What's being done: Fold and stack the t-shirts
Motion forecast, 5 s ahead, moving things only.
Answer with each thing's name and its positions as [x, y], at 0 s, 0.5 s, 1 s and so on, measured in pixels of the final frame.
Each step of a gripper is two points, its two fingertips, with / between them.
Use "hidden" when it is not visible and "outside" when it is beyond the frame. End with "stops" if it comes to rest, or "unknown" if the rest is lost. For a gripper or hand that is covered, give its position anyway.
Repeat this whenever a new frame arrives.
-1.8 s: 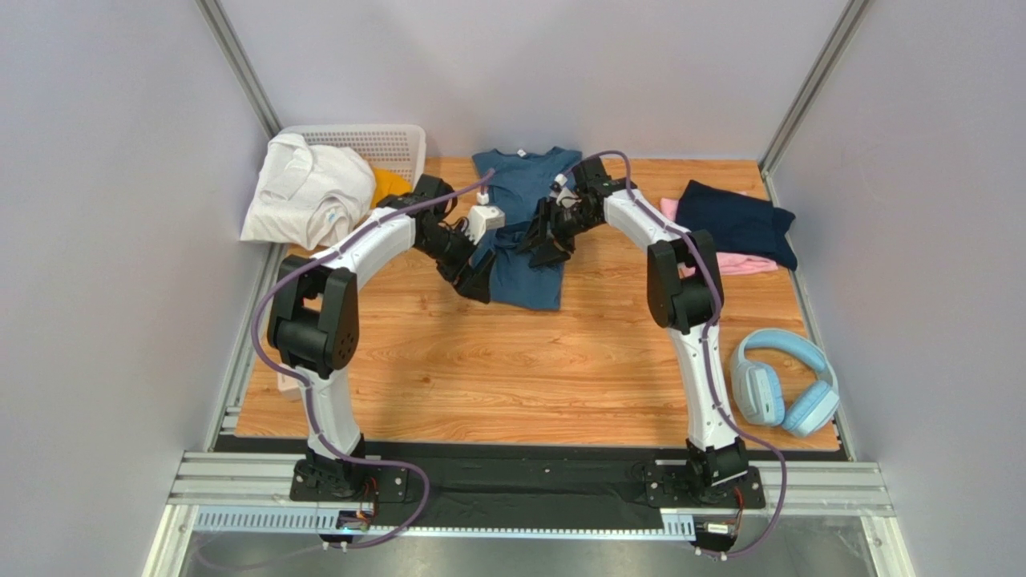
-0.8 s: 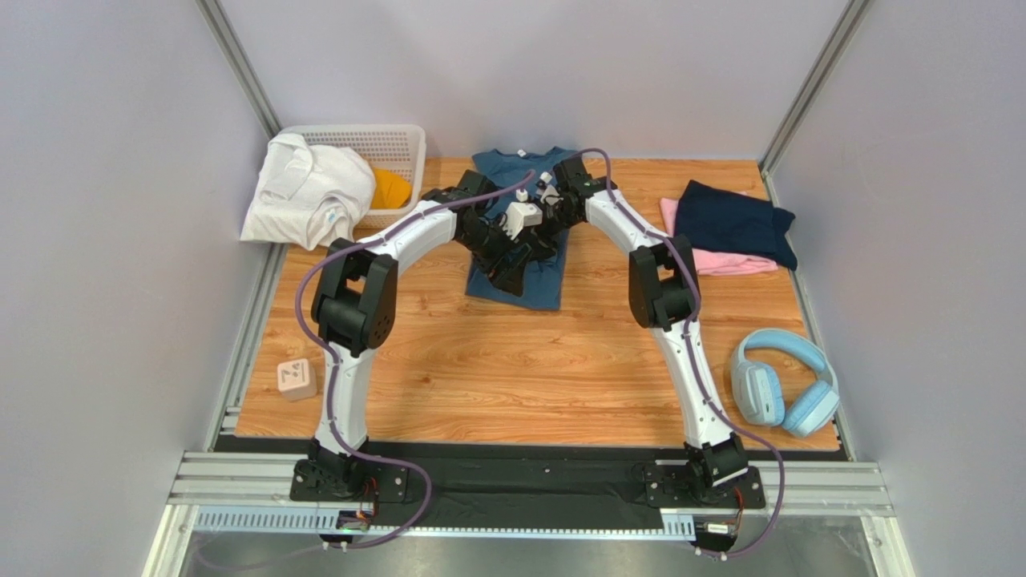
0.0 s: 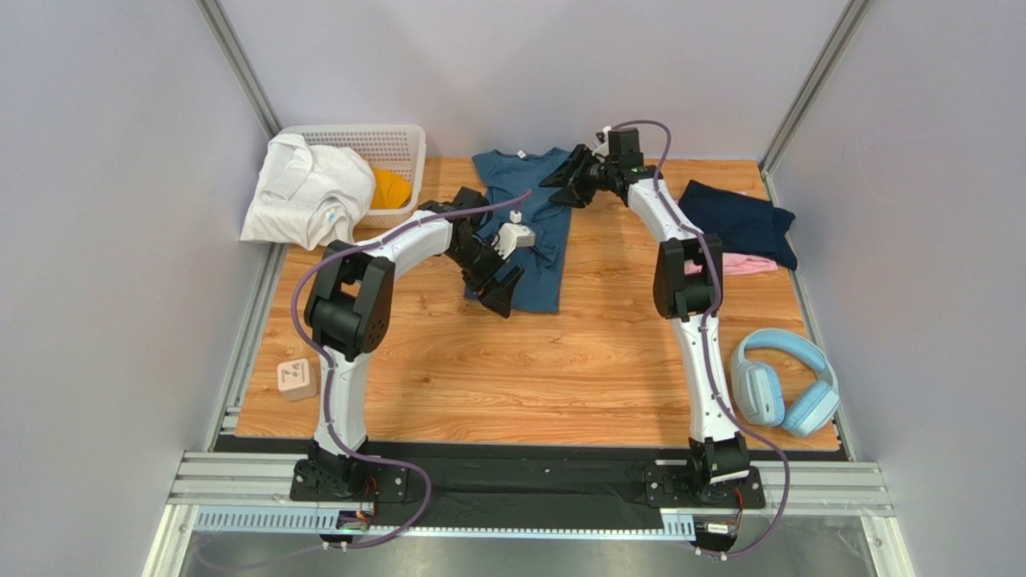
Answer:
robot's left gripper: [493, 294]/[509, 316] [487, 298]/[503, 321] [481, 303]/[497, 327] [491, 286]/[507, 310] [497, 295]/[513, 315] [496, 297]/[512, 317] [489, 310]/[504, 331] [469, 315]/[482, 339] [460, 299]/[484, 316] [459, 296]/[487, 308] [462, 281]/[482, 290]
robot's right gripper: [541, 185]/[550, 198] [532, 263]/[550, 268] [539, 273]/[555, 278] [546, 269]/[562, 273] [534, 256]/[549, 261] [532, 250]/[545, 255] [554, 215]/[567, 221] [573, 247]/[590, 255] [543, 294]/[561, 301] [546, 301]/[564, 309] [541, 299]/[556, 306]

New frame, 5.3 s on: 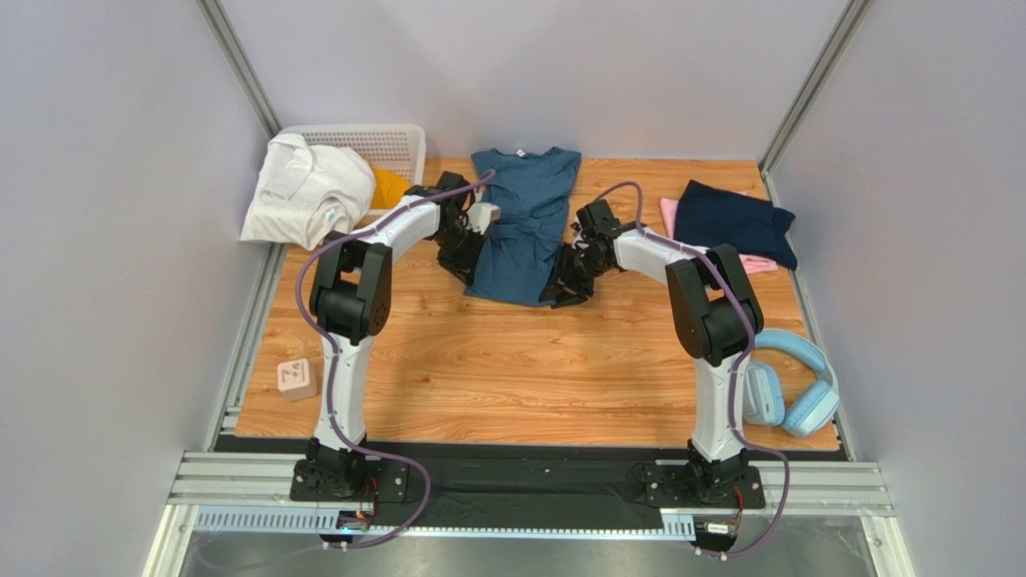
blue t-shirt: [521, 224] [519, 226] [519, 226] [519, 227] [492, 254] [488, 288] [493, 294] [492, 279] [486, 273] stops
robot's left gripper: [471, 284]/[473, 285] [468, 290]/[488, 298] [460, 297]/[485, 308] [472, 301]/[472, 301] [456, 329]/[456, 329] [437, 370]/[437, 370] [436, 344]/[436, 344] [448, 257]/[448, 257] [433, 253]/[433, 253] [409, 241]/[438, 261] [415, 177]/[444, 205]
robot's right gripper: [541, 300]/[552, 305] [543, 304]/[547, 305] [541, 305]/[544, 307] [539, 310]/[541, 311] [543, 330]/[544, 330] [541, 367]/[543, 367] [538, 353]/[541, 354] [538, 259]/[540, 260] [521, 245]/[523, 247] [532, 225]/[547, 241] [490, 210]/[512, 225]

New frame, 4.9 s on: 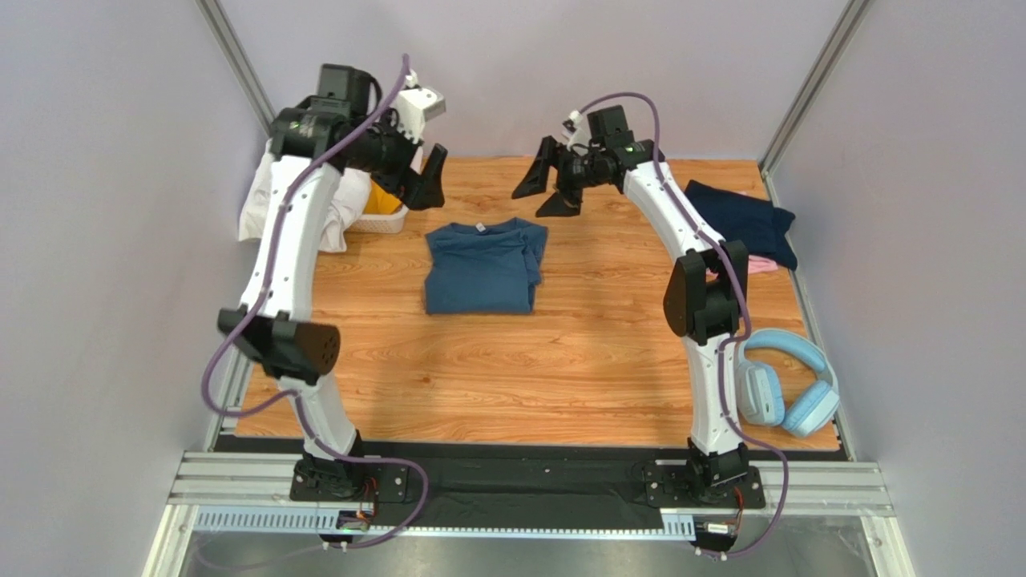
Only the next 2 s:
robot's left gripper: [413, 177]/[444, 203] [425, 220]/[449, 239] [421, 221]/[447, 239] [412, 240]/[441, 256] [405, 261]/[436, 278]
robot's right gripper: [514, 198]/[536, 215] [461, 285]/[482, 304] [467, 271]/[492, 294] [482, 254]/[525, 248] [495, 278]/[539, 268]

